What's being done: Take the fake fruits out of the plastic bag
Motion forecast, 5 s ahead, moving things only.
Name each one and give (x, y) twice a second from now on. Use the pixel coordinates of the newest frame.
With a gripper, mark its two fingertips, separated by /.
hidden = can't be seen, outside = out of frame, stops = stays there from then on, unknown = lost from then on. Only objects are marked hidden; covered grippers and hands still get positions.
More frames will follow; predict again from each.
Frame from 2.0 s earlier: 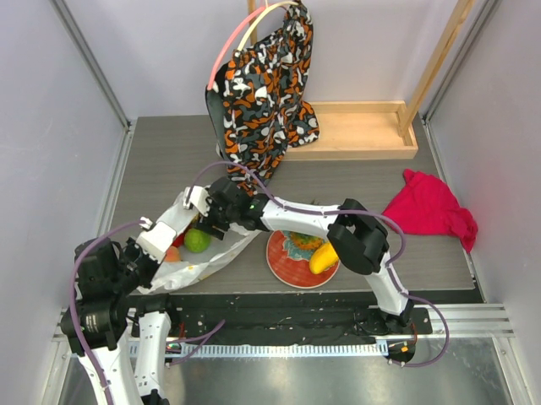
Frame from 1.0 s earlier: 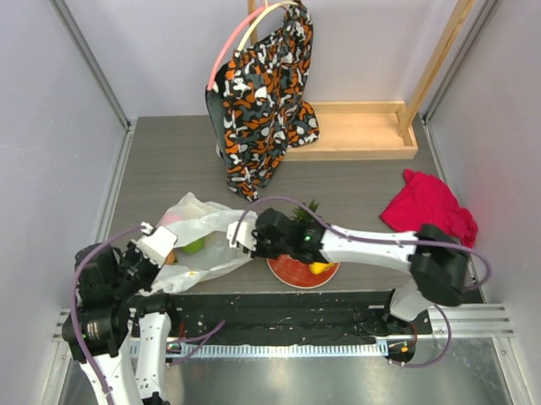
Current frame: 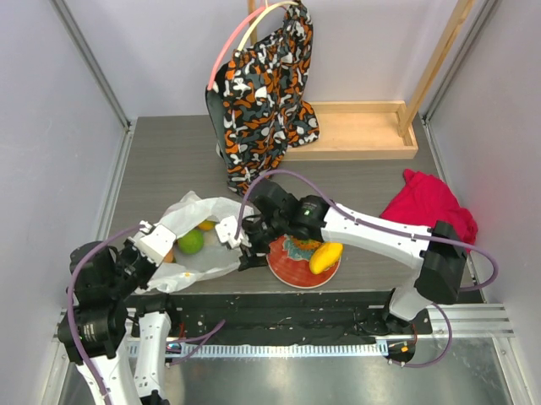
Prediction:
white plastic bag: (196, 242) (198, 241) (203, 245) (211, 254) stops
green-orange mango: (204, 224) (205, 224) (211, 229) (223, 239) (224, 241) hidden (231, 245) (228, 225) (256, 185) (311, 194) (300, 271)
round bumpy green fruit: (190, 241) (191, 242) (199, 247) (213, 257) stops
orange peach: (164, 254) (165, 254) (171, 258) (183, 265) stops
robot's left gripper: (154, 251)/(154, 251) (152, 250)/(152, 251) (152, 250)/(152, 251) (156, 254)/(156, 255) (156, 256)/(156, 257) (156, 258)/(156, 258) (156, 258)/(157, 259) (161, 260)/(161, 260) stops
robot's right gripper: (238, 269)/(229, 247) (242, 278)/(232, 257) (253, 283)/(252, 280) (229, 264)/(223, 245) (209, 254)/(209, 251) (213, 241)/(221, 222) (221, 237)/(227, 226) (216, 232)/(219, 217) (249, 172)/(256, 159) (293, 221)/(297, 204) (295, 276)/(294, 261)

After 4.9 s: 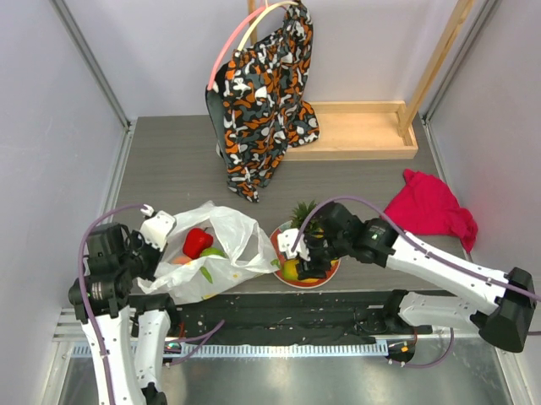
white plastic bag: (211, 253) (211, 253) (211, 253) (211, 253) (210, 252) (207, 252) (205, 253) (202, 254) (201, 251) (205, 242) (211, 238)
round bumpy green fruit: (212, 259) (212, 259) (212, 259) (212, 259) (212, 259) hidden hidden hidden (203, 249) (214, 231) (222, 241)
orange peach: (181, 265) (181, 265) (181, 265) (181, 265) (181, 265) (181, 265) (178, 264) (176, 262) (177, 259) (197, 252) (226, 248)
robot's left gripper: (160, 255)/(161, 255) (160, 258)/(161, 258) (160, 258)/(161, 259) (160, 258)/(160, 258) (156, 251)/(156, 251) (155, 253)/(155, 253) (150, 251)/(150, 252) (151, 254)/(151, 255) (153, 257)/(153, 257) (156, 257)/(156, 258) (158, 251)/(158, 251)
robot's right gripper: (298, 275)/(296, 259) (290, 269)/(292, 254) (297, 273)/(300, 259) (296, 282)/(298, 250) (249, 245)/(249, 220) (198, 275)/(199, 268) (208, 284)/(209, 271) (198, 271)/(207, 243) (205, 267)/(211, 248) (222, 238)/(225, 213) (228, 254)/(227, 232)

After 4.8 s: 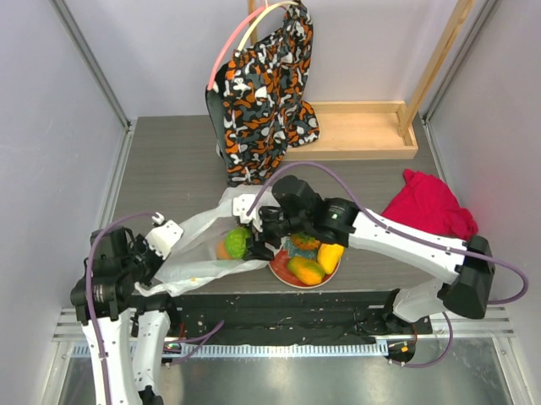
white plastic bag: (211, 242) (210, 226) (204, 204) (197, 216) (167, 205) (169, 215) (182, 224) (184, 226) (187, 225) (190, 224) (193, 224)
round bumpy green fruit: (238, 243) (202, 232) (220, 212) (203, 256) (197, 276) (197, 257) (191, 262) (208, 266) (232, 264) (256, 261) (293, 259)
red bell pepper: hidden (238, 232) (238, 221) hidden (186, 222) hidden (181, 224) (180, 224) stops
robot's left gripper: (157, 259)/(158, 259) (161, 217)/(162, 218) (135, 187)/(136, 187) (161, 192)/(161, 192) (121, 158)/(121, 158) (135, 181)/(135, 181) (163, 206)/(164, 206) (166, 211)/(167, 211) stops
robot's right gripper: (243, 255)/(243, 231) (187, 242)/(185, 220) (222, 217)/(217, 197) (213, 262)/(208, 254) (208, 284)/(197, 279) (206, 264)/(198, 259) (198, 266)/(193, 264) (214, 273)/(212, 266) (233, 270)/(234, 254) (263, 269)/(261, 249) (303, 270)/(300, 246)

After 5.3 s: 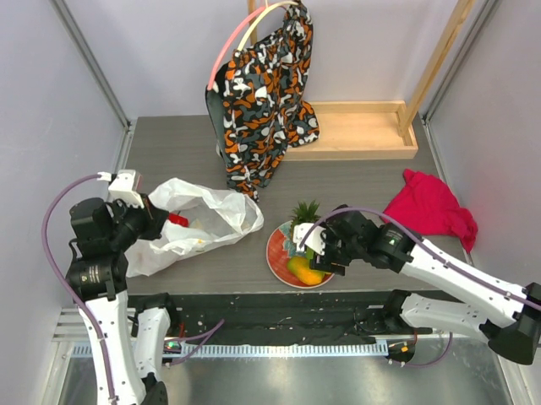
white plastic bag: (193, 224) (194, 224) (194, 224) (194, 225) (195, 226) (186, 232) (186, 248) (186, 238) (190, 232) (187, 230) (172, 228)
red bell pepper: (177, 222) (177, 222) (177, 222) (177, 223) (177, 225) (179, 228) (178, 238) (177, 231) (173, 231) (170, 233) hidden
robot's left gripper: (167, 211)/(167, 211) (166, 211)/(167, 211) (166, 212)/(167, 212) (167, 212)/(168, 212) (169, 227)/(170, 227) (150, 225)/(150, 226) (137, 250)/(137, 250) (133, 255)/(134, 256) (144, 248)/(144, 249) (160, 246)/(160, 246) (164, 245)/(165, 245)
robot's right gripper: (323, 264)/(325, 241) (321, 263)/(323, 241) (321, 266)/(325, 237) (327, 271)/(331, 239) (311, 245)/(318, 210) (212, 248)/(214, 234) (209, 294)/(210, 278) (203, 258)/(203, 239) (178, 249)/(191, 235) (166, 232)/(188, 226) (150, 230)/(168, 228)

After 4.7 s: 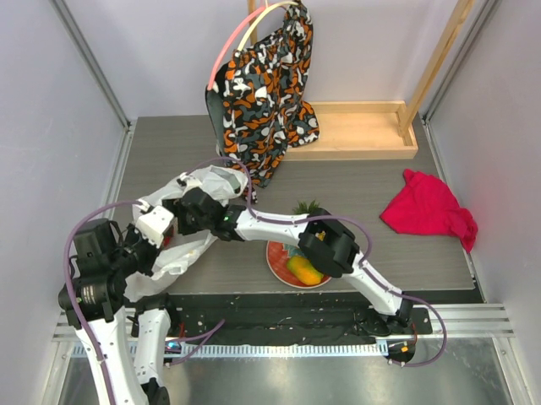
white plastic bag: (183, 230) (171, 229) (180, 233) (172, 237) (174, 243) (174, 244) (180, 239) (188, 232) (189, 227) (194, 226) (198, 217)
red bell pepper: (168, 234) hidden hidden (163, 238) hidden hidden hidden hidden (184, 216) (188, 222) (188, 222)
robot's left gripper: (162, 245)/(163, 245) (164, 245)/(165, 246) (154, 248)/(155, 248) (128, 232)/(146, 242) (149, 185)/(169, 200) (171, 211)/(183, 227) (196, 245)/(200, 256) (180, 232)/(182, 241) (145, 220)/(149, 230) (181, 222)/(194, 244) (177, 211)/(195, 230)
robot's right gripper: (158, 230)/(180, 225) (155, 227)/(159, 227) (213, 221)/(213, 221) (213, 231)/(219, 223) (232, 211)/(239, 180) (248, 235)/(252, 209) (250, 188)/(250, 188) (240, 202)/(240, 202) (237, 204)/(237, 204) stops

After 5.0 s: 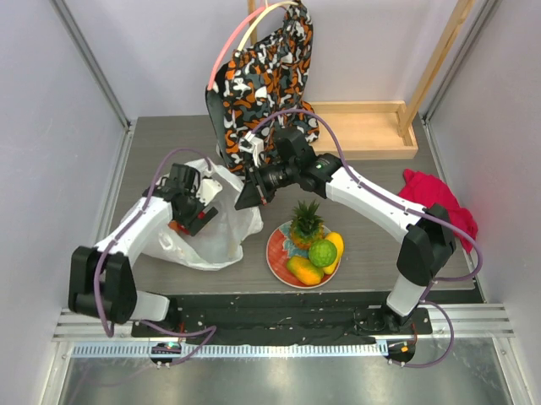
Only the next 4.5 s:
white plastic bag: (198, 218) (198, 211) (196, 211) (180, 208) (178, 204) (178, 203) (178, 203) (181, 205) (187, 210) (189, 208)
red bell pepper: (188, 222) (196, 216) (214, 215) (250, 239) (269, 236) (274, 240) (279, 246) stops
robot's left gripper: (176, 210)/(195, 229) (185, 212)/(198, 224) (199, 211)/(209, 226) (237, 235)/(240, 254) (257, 242)/(271, 248) (263, 246)/(279, 242) (264, 251)/(286, 245) (248, 222)/(262, 240) (179, 231)/(179, 231) (153, 237)/(164, 245)
robot's right gripper: (237, 207)/(237, 207) (236, 208)/(236, 208) (237, 200)/(237, 200) (235, 196)/(235, 196) (237, 195)/(237, 195) (239, 195)/(239, 195) (239, 194)/(239, 194) (239, 195)/(239, 195) (247, 197)/(247, 197) (256, 210)/(256, 210)

